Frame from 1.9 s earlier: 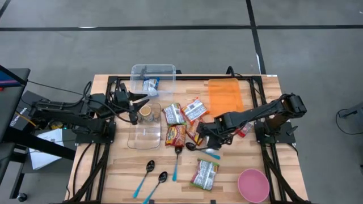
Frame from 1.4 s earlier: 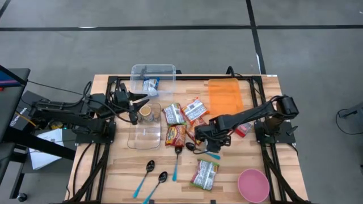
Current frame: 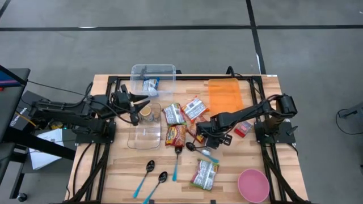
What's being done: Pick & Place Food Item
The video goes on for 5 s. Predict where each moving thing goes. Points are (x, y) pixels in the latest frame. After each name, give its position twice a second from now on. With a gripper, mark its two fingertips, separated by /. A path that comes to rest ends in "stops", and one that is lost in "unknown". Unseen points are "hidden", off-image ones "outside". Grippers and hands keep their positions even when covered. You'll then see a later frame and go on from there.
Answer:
white-capped spice bottle: (206, 150) (197, 135) (194, 97) (192, 94) (191, 91) (189, 88) (189, 88) (190, 87) (190, 87) (189, 87) (183, 90)
robot's left gripper: (149, 96)/(150, 100) (150, 95)/(151, 99) (162, 95)/(166, 102) (176, 84)/(182, 95) (181, 86)/(187, 95) (181, 85)/(187, 93) (182, 86)/(187, 92) (182, 85)/(187, 90) (184, 84)/(188, 88) (184, 85)/(188, 89) (178, 88)/(182, 91)
robot's right gripper: (214, 142)/(207, 139) (206, 132)/(203, 126) (201, 98)/(202, 91) (197, 92)/(198, 84) (196, 91)/(197, 83) (196, 91)/(197, 83) (195, 91)/(196, 83) (195, 90)/(196, 82) (195, 90)/(196, 82) (195, 91)/(196, 81) (197, 92)/(200, 82)

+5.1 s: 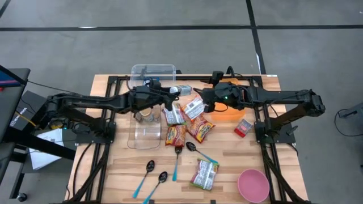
white-capped spice bottle: (181, 91) (166, 107) (154, 122) (145, 126) hidden (154, 121) stops
robot's left gripper: (175, 88)/(179, 92) (159, 101)/(163, 105) (151, 120)/(153, 125) (143, 124)/(145, 130) (146, 126)/(149, 132) (153, 122)/(156, 128) (155, 121)/(156, 128) (155, 120)/(155, 127) (156, 120)/(156, 127) (156, 117)/(156, 125) (155, 112)/(155, 121)
robot's right gripper: (198, 92)/(201, 81) (203, 85)/(208, 75) stops

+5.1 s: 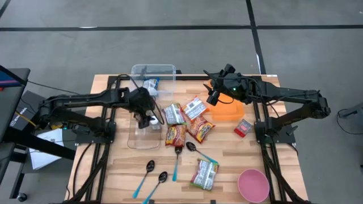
robot's left gripper: (154, 110)/(155, 119) (155, 101)/(157, 109) (155, 97)/(156, 104) stops
robot's right gripper: (204, 84)/(209, 75) (204, 87)/(209, 77) (212, 103)/(215, 94) (214, 103)/(217, 94) (214, 103)/(217, 94) (214, 107)/(217, 97) (213, 119)/(214, 110) (215, 134)/(215, 125) (211, 135)/(210, 126) (203, 136)/(203, 128) (199, 141)/(199, 132)

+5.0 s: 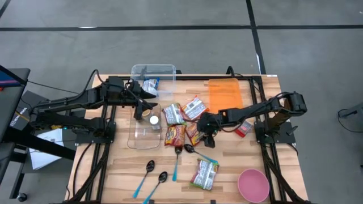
red and orange snack bag: (197, 133) (197, 133) (198, 133) (198, 133) (197, 133) (200, 124) (196, 112) (196, 106) (197, 104) (197, 105) (197, 108)
robot's left gripper: (156, 97)/(158, 104) (156, 97)/(158, 104) (156, 97)/(158, 104) (156, 97)/(158, 104) (156, 97)/(158, 104) (161, 99)/(162, 106) (184, 106)/(185, 114) (193, 103)/(195, 112) (197, 99)/(200, 108) (196, 102)/(199, 110) (196, 105)/(198, 109)
robot's right gripper: (199, 141)/(199, 132) (203, 134)/(204, 127) (209, 138)/(210, 134) (208, 136)/(208, 133) (206, 134)/(206, 134) (204, 122)/(204, 122) (201, 109)/(201, 109) (201, 102)/(201, 102) stops

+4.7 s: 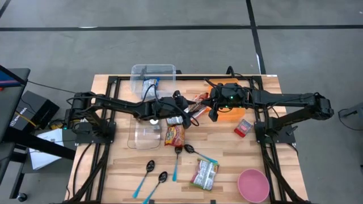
red and orange snack bag: (197, 105) (197, 110) (197, 114) (197, 117) (196, 116) stops
robot's left gripper: (196, 103)/(199, 111) (197, 106)/(198, 109) (194, 109)/(195, 114) (192, 112)/(191, 120) (192, 113)/(192, 119) (192, 114)/(192, 116) (193, 117)/(193, 117) (193, 115)/(193, 122) (193, 114)/(193, 118) (194, 116)/(194, 116) (191, 118)/(191, 118)
robot's right gripper: (201, 102)/(201, 102) (201, 102)/(201, 102) (202, 112)/(202, 112) (199, 112)/(199, 112) (198, 111)/(198, 111) (197, 111)/(197, 111) (197, 111)/(197, 111) (197, 112)/(197, 112) (196, 112)/(196, 112) (196, 112)/(196, 112) (196, 113)/(196, 108)

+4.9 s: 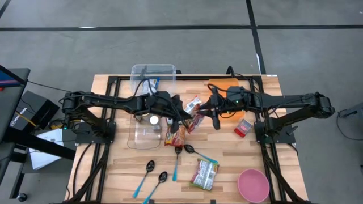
red and orange snack bag: (195, 118) (191, 103) (186, 90) (175, 85) (165, 79) (163, 80) (163, 81) (163, 84) stops
robot's left gripper: (192, 118)/(192, 118) (187, 111)/(187, 111) (184, 83)/(184, 83) (168, 70)/(168, 70) (163, 76)/(163, 76) (162, 78)/(162, 78) (162, 80)/(162, 80) (162, 80)/(163, 81) (164, 77)/(167, 79) (171, 78)/(172, 82) (169, 84)/(170, 89)
robot's right gripper: (196, 113)/(196, 110) (196, 111)/(197, 104) (196, 106)/(197, 100) (196, 106)/(197, 100) (196, 106)/(197, 100) (196, 106)/(197, 100) (197, 106)/(198, 100) (197, 106)/(198, 100) (196, 106)/(198, 100) (202, 105)/(203, 100) (203, 109)/(204, 104)

